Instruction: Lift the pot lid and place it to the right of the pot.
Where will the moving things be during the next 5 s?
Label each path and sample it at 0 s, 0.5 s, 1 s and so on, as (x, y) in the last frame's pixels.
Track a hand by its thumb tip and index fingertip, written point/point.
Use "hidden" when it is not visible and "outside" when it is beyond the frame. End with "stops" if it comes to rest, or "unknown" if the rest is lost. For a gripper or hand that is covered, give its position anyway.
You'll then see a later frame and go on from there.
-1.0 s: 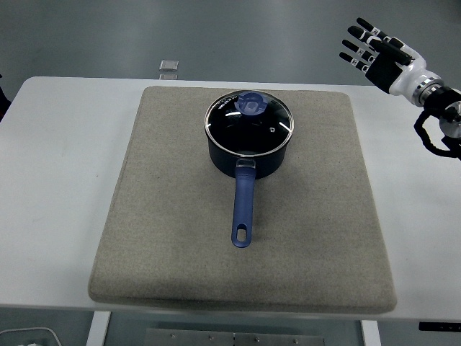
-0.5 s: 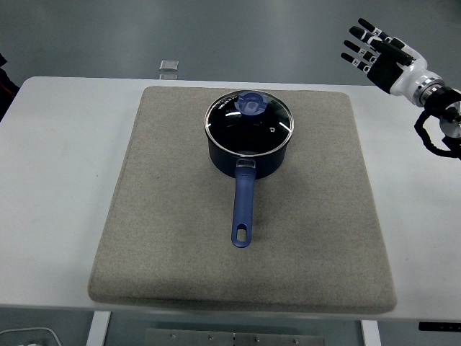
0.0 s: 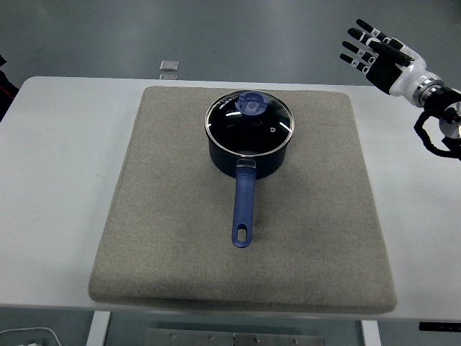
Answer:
black and white robot hand: (370, 44)/(357, 21) (364, 46)/(353, 21) (335, 41)/(331, 10) (297, 54)/(299, 16) (284, 78)/(273, 37) (268, 102)/(245, 64) (261, 117)/(233, 82) (260, 120)/(232, 86) (256, 122)/(231, 97) (258, 119)/(233, 96) (259, 120)/(235, 99)

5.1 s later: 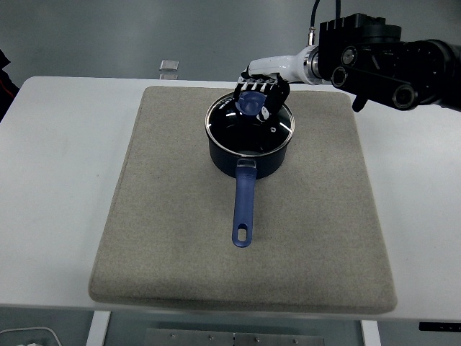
glass lid with blue knob: (250, 123) (249, 118) (268, 101) (310, 100) (326, 116) (329, 126) (332, 131) (334, 140) stops
black and white robot hand: (259, 120)/(235, 99) (259, 114)/(235, 95) (277, 97)/(255, 77) (319, 97)/(300, 74) (335, 113)/(321, 92) (339, 124)/(328, 103) (342, 129)/(331, 109) (343, 137)/(329, 108) (330, 125)/(316, 89) (307, 95)/(302, 58) (315, 63)/(310, 32)

